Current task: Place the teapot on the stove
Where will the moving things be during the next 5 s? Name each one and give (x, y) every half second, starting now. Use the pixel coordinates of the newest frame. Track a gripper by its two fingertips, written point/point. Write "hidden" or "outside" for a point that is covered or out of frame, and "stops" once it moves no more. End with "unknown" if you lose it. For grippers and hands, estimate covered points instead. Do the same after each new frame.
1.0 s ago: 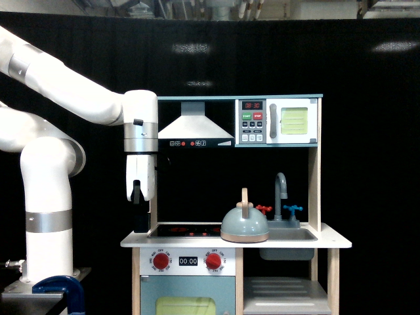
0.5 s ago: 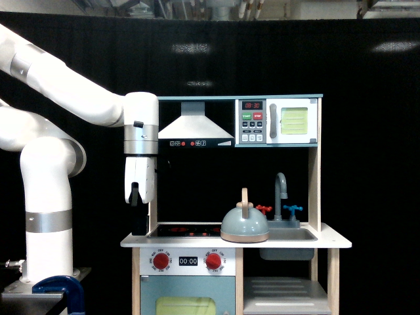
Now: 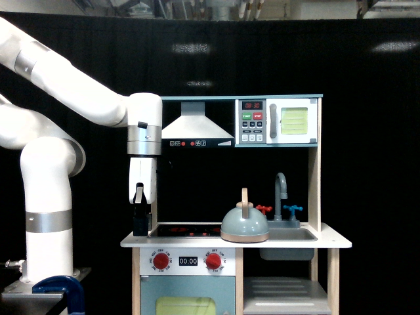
gripper: (145, 226)/(142, 232) (154, 218)/(164, 223) (181, 202)/(207, 206) (206, 197)/(241, 200) (216, 195)/(253, 198) (220, 194)/(256, 197) (223, 195)/(258, 198) (224, 197)/(260, 200) (227, 197)/(261, 200) (230, 197)/(263, 200) (242, 200)/(249, 201)

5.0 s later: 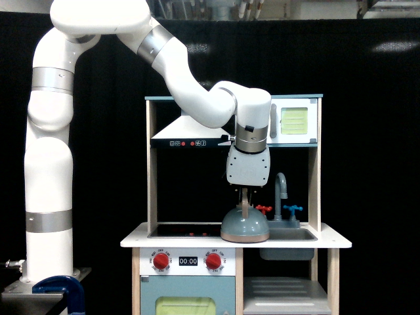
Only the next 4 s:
blue toy teapot: (245, 221) (243, 221) (236, 211) (203, 205) (179, 208) (177, 211) (180, 214) stops
gripper: (242, 200)/(249, 201) (243, 202)/(243, 202) (236, 192)/(236, 192) (204, 189)/(204, 189) (183, 190)/(183, 190) (178, 192)/(178, 192) (166, 191)/(188, 192) (164, 185)/(194, 188) (161, 168)/(193, 170)

